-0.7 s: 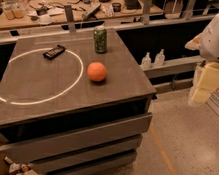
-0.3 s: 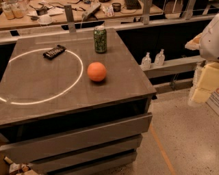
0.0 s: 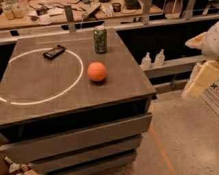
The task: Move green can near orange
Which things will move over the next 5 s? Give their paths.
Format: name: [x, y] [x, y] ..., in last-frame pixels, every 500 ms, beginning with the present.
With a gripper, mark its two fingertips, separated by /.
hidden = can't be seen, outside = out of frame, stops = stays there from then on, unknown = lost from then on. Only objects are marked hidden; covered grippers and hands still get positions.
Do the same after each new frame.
robot gripper: [186, 97]/[187, 44] [165, 72]/[174, 32] [157, 62]/[169, 29] [155, 60]/[169, 29] [145, 62]/[163, 34] [133, 61]/[153, 37] [121, 54]/[138, 31] [111, 48]/[123, 23] [105, 42]/[116, 19] [101, 39]/[114, 20] [98, 41]/[111, 24]

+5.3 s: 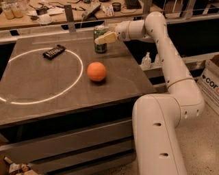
green soda can: [100, 39] [103, 38] [110, 35] [112, 37] [114, 39] [116, 41] [115, 47] [114, 54] [113, 60] [114, 63] [114, 63]
robot gripper: [96, 41]/[109, 26] [98, 39]/[104, 28] [106, 34]/[110, 25] [109, 36]/[113, 26] [111, 38]/[115, 28] [112, 42]/[116, 31] [111, 48]/[115, 37] [110, 54]/[114, 43] [108, 60]/[113, 49] [110, 67]/[119, 46] [122, 70]/[142, 44]

